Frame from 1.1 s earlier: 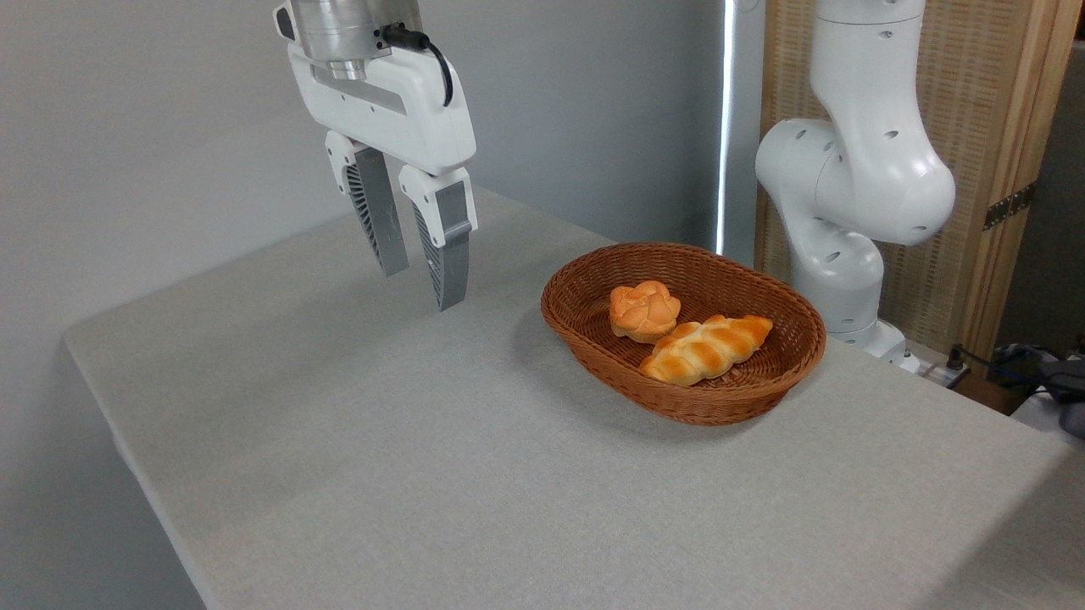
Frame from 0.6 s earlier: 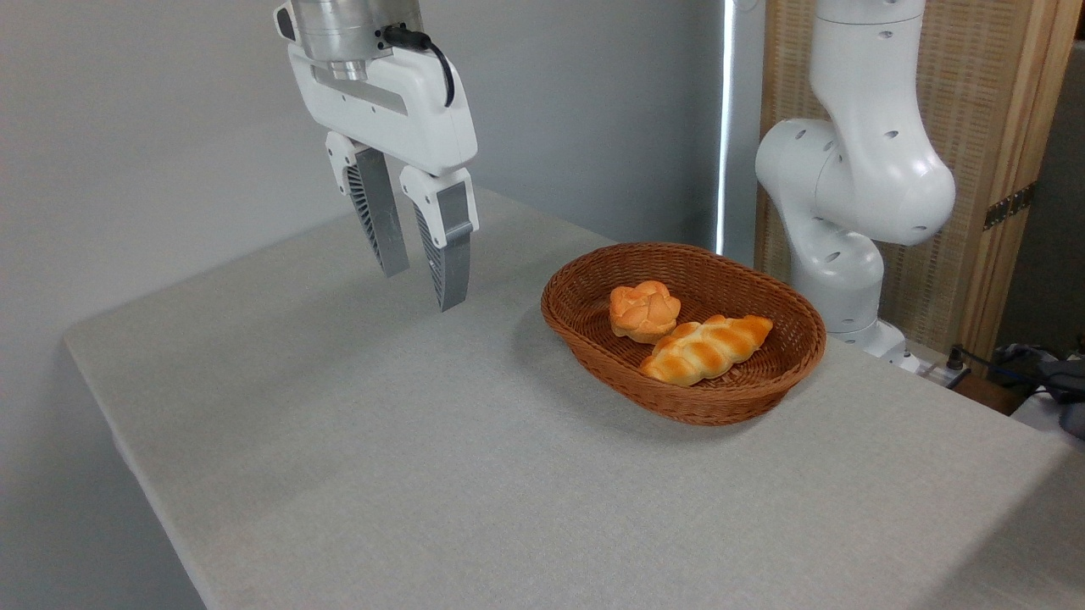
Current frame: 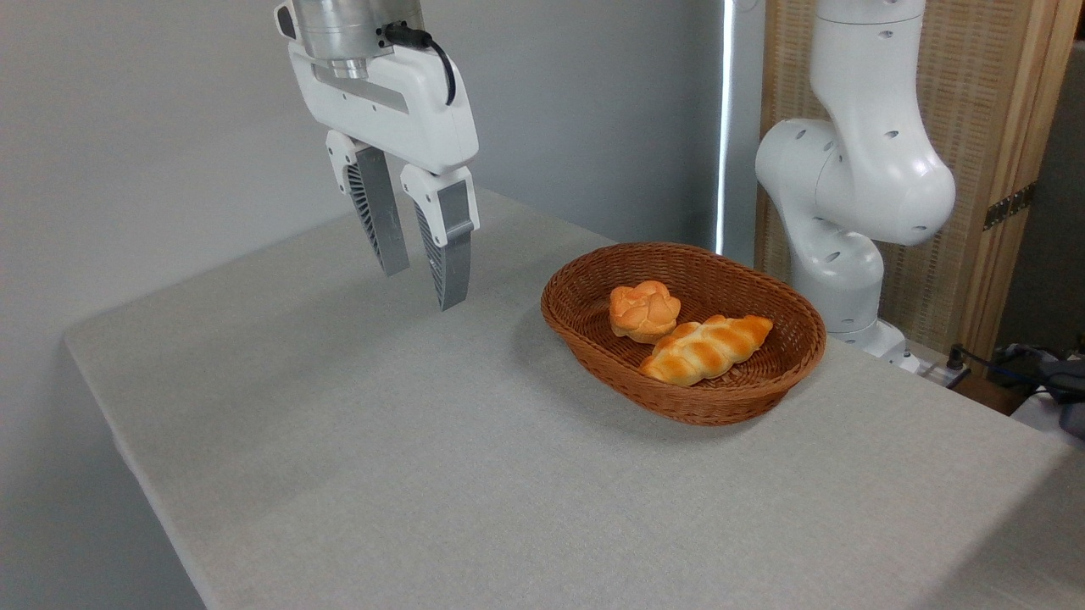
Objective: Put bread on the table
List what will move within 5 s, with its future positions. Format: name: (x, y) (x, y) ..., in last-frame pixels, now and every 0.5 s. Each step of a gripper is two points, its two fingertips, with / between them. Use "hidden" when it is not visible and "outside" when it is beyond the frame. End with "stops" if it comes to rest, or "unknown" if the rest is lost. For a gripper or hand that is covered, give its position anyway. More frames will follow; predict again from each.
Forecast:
round orange bread roll: (644, 312) (644, 312) (644, 312) (644, 312) (644, 312) (644, 312) (646, 313) (647, 315) (648, 316) (616, 312) (563, 304)
robot gripper: (395, 269)/(453, 305) (398, 266)/(454, 302) (486, 260)/(530, 295) (574, 254)/(605, 288) (616, 263)/(635, 296) (624, 285)/(639, 319) (629, 292)/(645, 326) (632, 294)/(647, 328) (635, 301)/(646, 325) (606, 300)/(613, 316) (552, 291)/(560, 307)

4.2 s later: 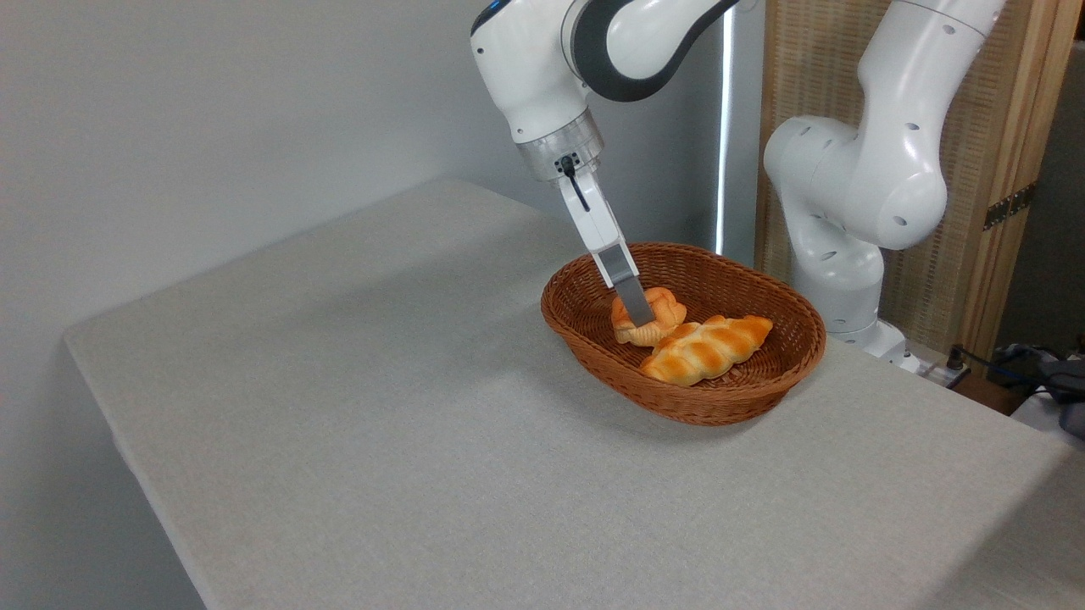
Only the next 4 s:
round orange bread roll: (648, 317) (595, 309) (541, 301) (488, 293) (419, 348) (392, 370) (377, 399) (368, 417) (368, 417)
robot gripper: (637, 305)/(644, 322) (584, 296)/(592, 312) (531, 287)/(539, 303) (478, 278)/(487, 293) (410, 335)/(420, 350) (383, 360)/(393, 375) (375, 352)/(396, 381) (366, 326)/(412, 361) (379, 295)/(443, 329)

